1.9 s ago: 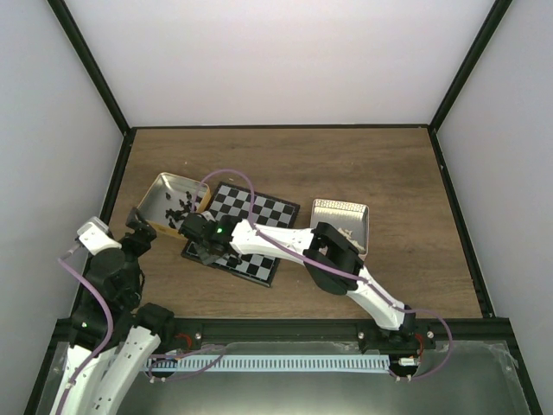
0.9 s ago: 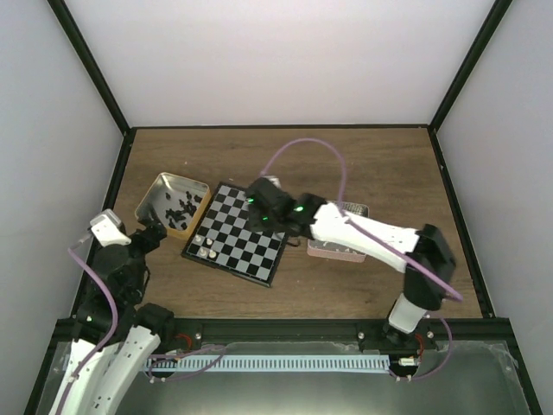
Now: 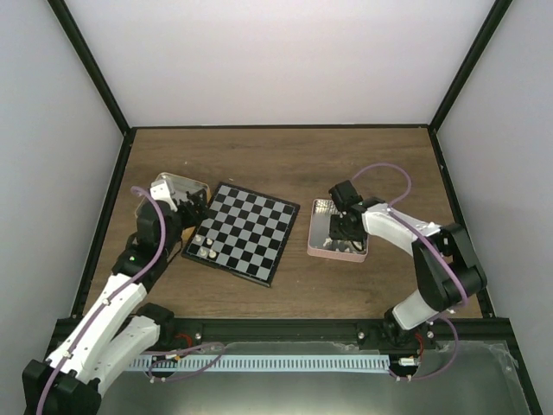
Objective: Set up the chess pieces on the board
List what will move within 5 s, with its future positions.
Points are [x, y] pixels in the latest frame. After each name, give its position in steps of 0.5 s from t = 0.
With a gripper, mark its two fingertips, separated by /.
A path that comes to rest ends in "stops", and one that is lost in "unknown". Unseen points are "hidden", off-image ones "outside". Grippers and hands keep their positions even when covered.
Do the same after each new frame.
tall white chess piece: hidden hidden hidden [304, 205] [290, 206] [286, 205] [284, 204] [280, 208] [256, 231] hidden hidden
left gripper: [203, 190]/[208, 209] [203, 187]/[209, 208] [210, 190]/[215, 211] [234, 195]/[232, 214] [274, 206]/[268, 224] [282, 206]/[276, 221] [283, 204]/[278, 216] [279, 209]/[276, 216] [257, 230]/[255, 236] [244, 243]/[240, 248] [234, 254]/[229, 258]
right gripper: [334, 235]/[344, 237] [334, 231]/[341, 233] [331, 216]/[336, 219] [307, 197]/[310, 205] [289, 196]/[292, 205] [285, 197]/[288, 206] [282, 197]/[286, 207] [283, 198]/[289, 211] [295, 201]/[304, 217] [299, 206]/[307, 220] [303, 209]/[310, 223]

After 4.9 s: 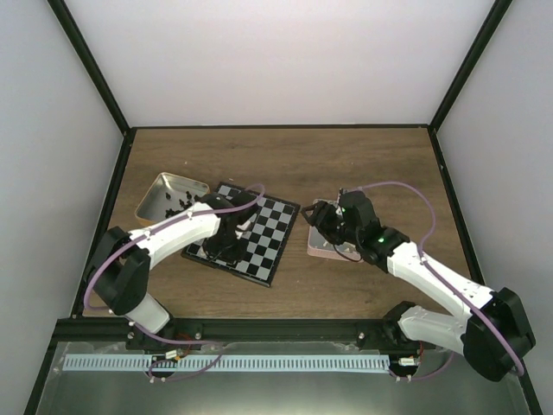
white chess pawn: hidden hidden hidden hidden hidden hidden hidden hidden hidden [307, 209] [274, 214]
left gripper: [234, 253]/[229, 258] [235, 255]/[229, 258] [236, 255]/[228, 259] [239, 252]/[228, 255] [242, 239]/[231, 245] [240, 219]/[236, 234] [240, 214]/[238, 231] [241, 213]/[239, 231] [243, 211]/[240, 229] [257, 212]/[252, 228] [274, 217]/[270, 229]
right gripper: [302, 209]/[309, 223] [304, 210]/[311, 224] [305, 212]/[311, 225] [305, 214]/[312, 228] [310, 219]/[317, 231] [325, 228]/[335, 232] [330, 229]/[338, 231] [332, 226]/[337, 228] [330, 215]/[335, 218] [307, 202]/[310, 210] [273, 208]/[277, 217]

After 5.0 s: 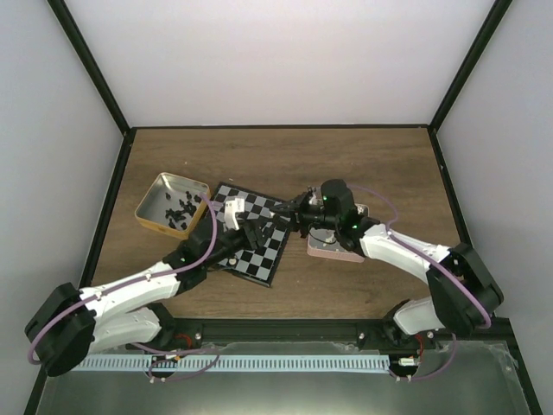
white chess pawn: [272, 214] [267, 215] [262, 216] [257, 217] hidden hidden hidden hidden hidden hidden [216, 246]
left gripper: [275, 217]/[271, 229] [269, 217]/[266, 227] [263, 216]/[260, 224] [255, 221]/[252, 227] [236, 238]/[233, 242] [224, 235]/[219, 236] [220, 238]/[214, 238] [218, 242]/[213, 242] stops
right gripper: [270, 208]/[275, 217] [273, 207]/[278, 219] [275, 205]/[280, 220] [281, 203]/[288, 221] [303, 204]/[312, 219] [314, 205]/[321, 219] stops

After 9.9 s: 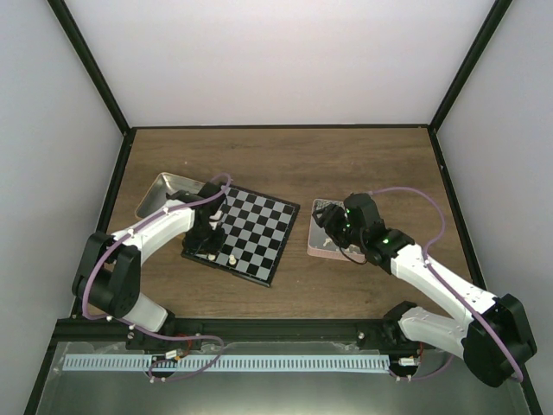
white chess pawn: hidden hidden hidden hidden hidden hidden hidden [321, 197] [305, 199] [283, 204] [260, 210]
left gripper: [218, 248]/[209, 247] [222, 222]/[211, 227] [230, 200]/[226, 215] [232, 198]/[228, 214] [233, 200]/[229, 214] [234, 200]/[229, 215] [236, 200]/[230, 214] [242, 197]/[237, 210] [251, 196]/[245, 207] [256, 200]/[251, 210] [262, 205]/[257, 213]
right gripper: [313, 212]/[320, 225] [318, 222]/[325, 232] [321, 227]/[331, 231] [323, 230]/[334, 233] [326, 232]/[334, 234] [327, 232]/[333, 234] [326, 227]/[331, 229] [321, 208]/[325, 211] [304, 201]/[307, 205] [282, 205]/[285, 209] [261, 208]/[263, 214]

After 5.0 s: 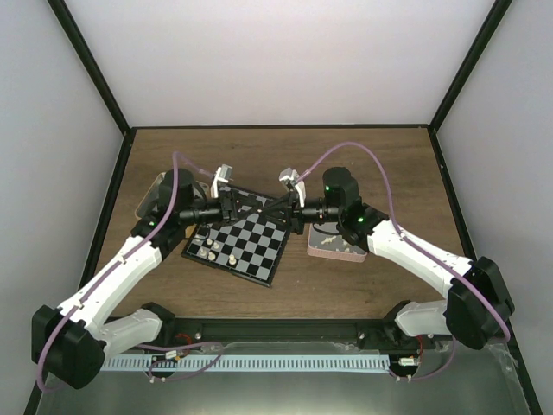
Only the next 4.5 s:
left gripper: [262, 205]/[257, 213] [260, 207]/[257, 211] [229, 219]/[224, 223] [229, 242]/[224, 243] [229, 244]/[223, 245] [228, 246]/[223, 246] [228, 247]/[223, 247] [228, 247]/[223, 247] [229, 247]/[222, 247] [234, 239]/[224, 241]
right gripper: [261, 208]/[263, 214] [264, 202]/[261, 215] [285, 208]/[281, 220] [285, 209]/[283, 220] [285, 210]/[282, 220] [284, 210]/[282, 220] [284, 210]/[282, 220] [284, 210]/[282, 220] [286, 211]/[283, 221] [306, 214]/[304, 225]

